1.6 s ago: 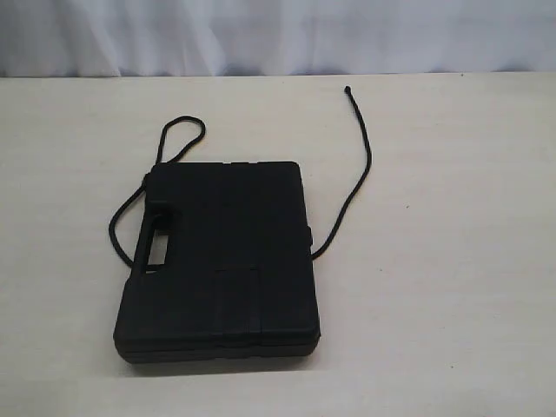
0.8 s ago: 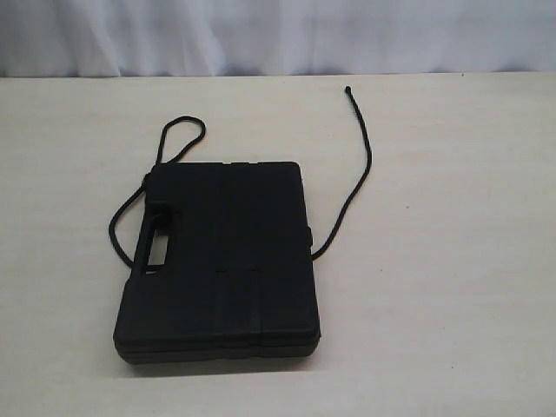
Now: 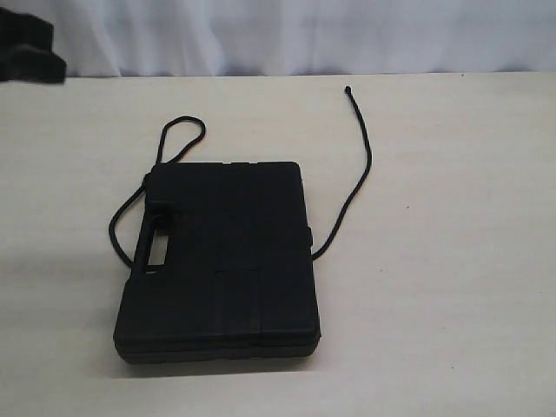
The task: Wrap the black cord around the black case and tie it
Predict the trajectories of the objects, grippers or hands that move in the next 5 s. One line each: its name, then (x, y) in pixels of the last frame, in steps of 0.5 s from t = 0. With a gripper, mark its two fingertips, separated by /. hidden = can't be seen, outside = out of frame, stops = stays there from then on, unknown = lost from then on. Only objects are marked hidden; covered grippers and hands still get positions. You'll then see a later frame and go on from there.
black plastic case: (221, 258) (221, 258) (221, 258) (221, 258) (215, 265) (225, 253) (229, 236) (230, 219) (230, 211) stops
robot's left gripper: (63, 76)/(63, 76) (135, 196)/(135, 195) (105, 226)/(136, 239) (121, 219)/(155, 224) (148, 248)/(165, 248) (170, 213)/(183, 212) (162, 194)/(176, 187) (180, 164)/(191, 152) (181, 163)/(192, 151) (181, 162)/(192, 151) (184, 158)/(194, 146)
robot's right gripper: outside outside outside outside outside outside (484, 131)/(485, 130) (420, 110)/(423, 107) (330, 130)/(333, 126) (214, 332)/(257, 242) (189, 317)/(251, 248)

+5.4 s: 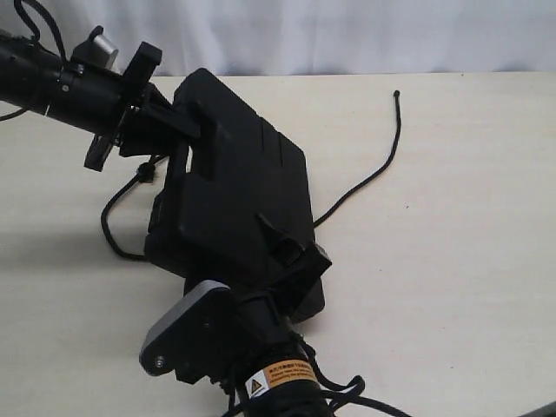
black plastic case: (236, 200) (243, 189) (249, 183) (253, 179) (254, 178) (255, 178) (273, 170) (278, 166) (250, 171) (228, 179) (229, 180)
black cord: (238, 185) (236, 185) (236, 185) (236, 185) (236, 185) (234, 183) (229, 183) (235, 187) (247, 180) (252, 174) (253, 175)
robot's left gripper: (192, 147)/(202, 133) (200, 136)/(210, 122) (195, 129)/(209, 123) (114, 141)/(133, 165) (124, 159)/(151, 172) (143, 169)/(149, 173) (98, 136)/(105, 145) (146, 167)/(149, 178) (183, 160)/(186, 170) (189, 146)/(193, 155) (192, 148)/(196, 157)
robot's right gripper: (195, 280)/(260, 222) (213, 255)/(258, 219) (216, 249)/(264, 219) (228, 238)/(280, 215) (229, 238)/(280, 215) (228, 238)/(279, 215) (260, 228)/(310, 208) (268, 221)/(316, 201) (247, 235)/(293, 208) (215, 262)/(292, 210) (262, 69)/(356, 54)

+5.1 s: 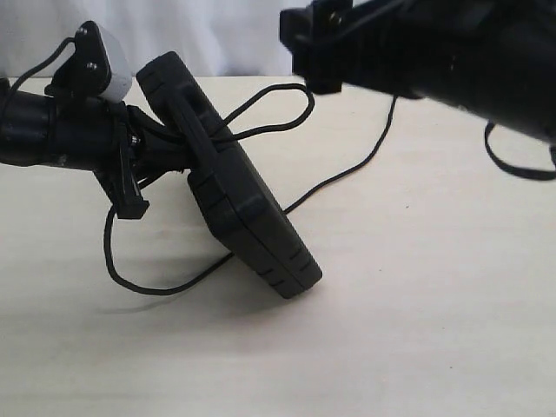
black plastic case: (229, 180) (229, 180) (228, 180) (228, 180) (214, 200) (177, 249) (169, 259) stops
robot's left gripper: (192, 148)/(196, 157) (190, 147)/(194, 156) (188, 146)/(193, 155) (188, 146)/(193, 155) (170, 118)/(190, 163) (162, 128)/(178, 178) (198, 164)/(213, 202) (208, 154)/(219, 171) (215, 164)/(220, 170) (213, 163)/(218, 169) (212, 178)/(215, 185)
robot's right gripper: (283, 26)/(374, 18) (256, 19)/(310, 26) (287, 84)/(344, 89) (267, 106)/(288, 112) (278, 83)/(281, 84) (279, 75)/(282, 76) (278, 78)/(281, 79) (277, 80)/(280, 80) (275, 84)/(280, 85) (311, 62)/(354, 76) (371, 140)/(414, 138)

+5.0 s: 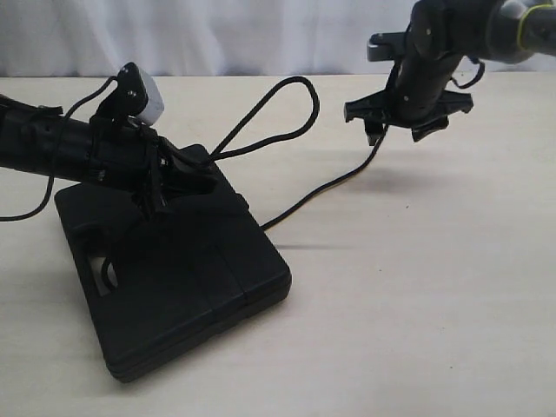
black cord: (250, 182) (248, 182) (244, 181) (241, 181) (225, 175) (216, 175) (222, 183) (226, 183) (226, 178) (229, 179) (234, 182)
robot's left gripper: (212, 178)/(215, 185) (210, 178)/(214, 185) (209, 178)/(213, 185) (209, 178)/(213, 185) (184, 169)/(187, 175) (173, 174)/(175, 179) (200, 197)/(201, 202) (189, 133)/(199, 155) (228, 80)/(240, 102) (258, 93)/(259, 95) (256, 47)/(257, 49)
robot's right gripper: (371, 140)/(414, 138) (363, 149)/(385, 151) (369, 140)/(372, 140) (364, 154)/(367, 153) (325, 169)/(327, 167) (315, 175)/(317, 173) (296, 166)/(298, 164) (276, 150)/(278, 148) (276, 150)/(278, 148) (274, 152)/(280, 146) (364, 41)/(392, 29)

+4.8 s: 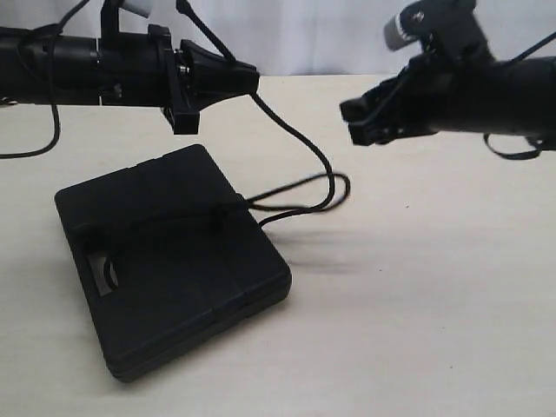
black plastic case: (169, 259) (169, 259) (169, 259) (177, 256) (197, 248) (212, 243) (220, 240) (209, 230) (189, 212) (185, 213) (192, 224)
black cord: (235, 183) (233, 181) (233, 181) (240, 179) (255, 174) (265, 171) (271, 169) (274, 168) (289, 163) (310, 161) (312, 170)
robot's left gripper: (258, 79)/(259, 81) (252, 19)/(254, 20) (251, 18)/(252, 19) (250, 18)/(252, 20) (198, 92)/(216, 113) (109, 232)/(139, 239) (120, 251)/(155, 247) (132, 238)/(154, 234) (92, 173)/(109, 169) (103, 194)/(118, 190) (120, 204)/(133, 201)
robot's right gripper: (339, 114)/(378, 95) (320, 75)/(353, 58) (291, 138)/(312, 119) (296, 125)/(298, 123) (344, 88)/(347, 87) (351, 79)/(354, 78) (350, 79)/(353, 78) (351, 78)/(354, 78) (456, 59)/(460, 59) (508, 127)/(512, 128) (497, 164)/(500, 165)

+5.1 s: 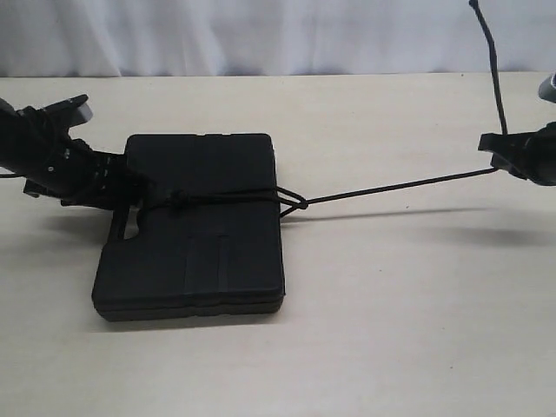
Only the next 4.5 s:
black plastic case: (194, 226) (218, 221) stops
black cord: (313, 171) (334, 169) (331, 181) (328, 193) stops
robot's left gripper: (114, 203)/(137, 198) (117, 150)/(145, 144) (121, 128)/(121, 128) (66, 126)/(66, 126) (35, 163)/(35, 163) outside outside outside outside outside
robot's right gripper: (498, 161)/(501, 162) (517, 148)/(520, 150) (507, 133)/(550, 151) (518, 132)/(525, 134) (534, 171)/(538, 170) outside outside outside outside outside

